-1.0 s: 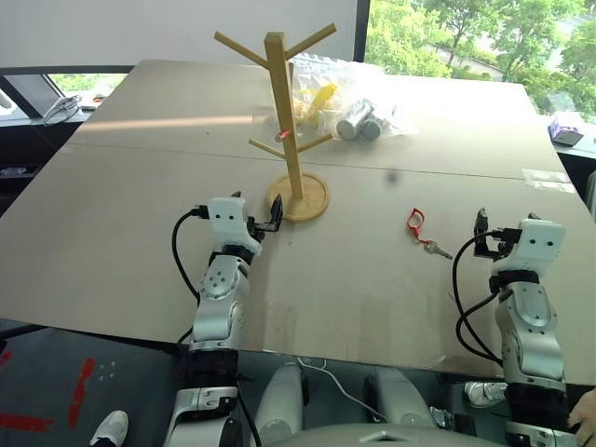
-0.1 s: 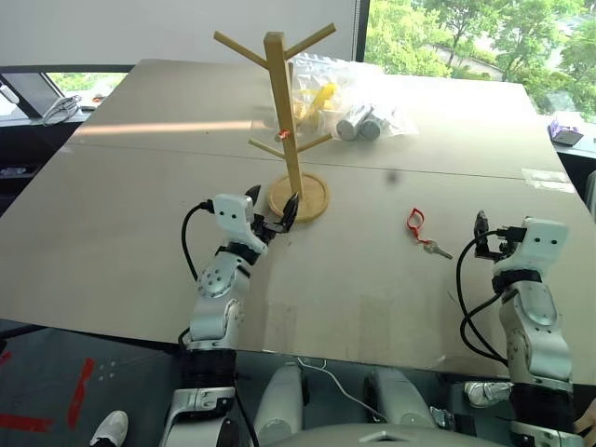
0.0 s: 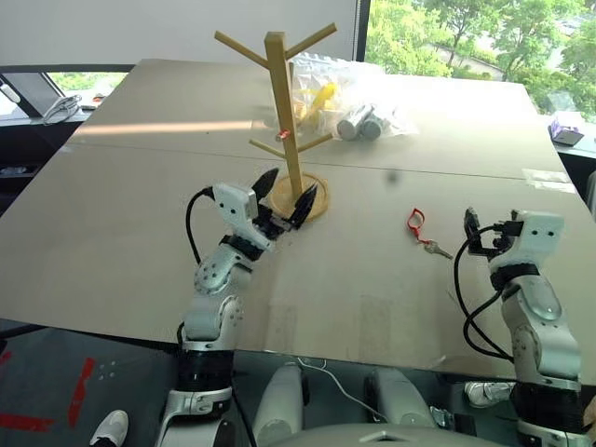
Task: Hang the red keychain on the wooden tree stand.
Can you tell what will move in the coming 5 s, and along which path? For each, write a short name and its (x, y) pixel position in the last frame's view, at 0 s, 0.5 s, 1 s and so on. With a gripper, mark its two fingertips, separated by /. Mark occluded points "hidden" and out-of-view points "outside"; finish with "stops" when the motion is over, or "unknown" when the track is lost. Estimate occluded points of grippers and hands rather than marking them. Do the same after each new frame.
red keychain with key: (425, 233) (425, 233) (425, 233) (423, 226) (422, 218) (420, 210) (381, 167) (328, 153) (305, 160) (297, 163) (295, 161)
left gripper: (277, 169)/(317, 183) (317, 203)/(343, 244) (317, 224)/(339, 270) (315, 220)/(339, 266) (314, 220)/(338, 265) (312, 219)/(337, 264) (285, 209)/(319, 239) (254, 200)/(298, 217) (257, 204)/(300, 221) (258, 207)/(300, 224) (253, 203)/(296, 219)
right gripper: (469, 208)/(515, 210) (426, 214)/(469, 208) (401, 229)/(444, 220) (406, 225)/(436, 219) (411, 216)/(429, 212) (415, 208)/(422, 206) (382, 168)/(388, 164) (335, 156)/(340, 148) (307, 156)/(311, 148) (301, 161)/(304, 153) (331, 161)/(347, 148)

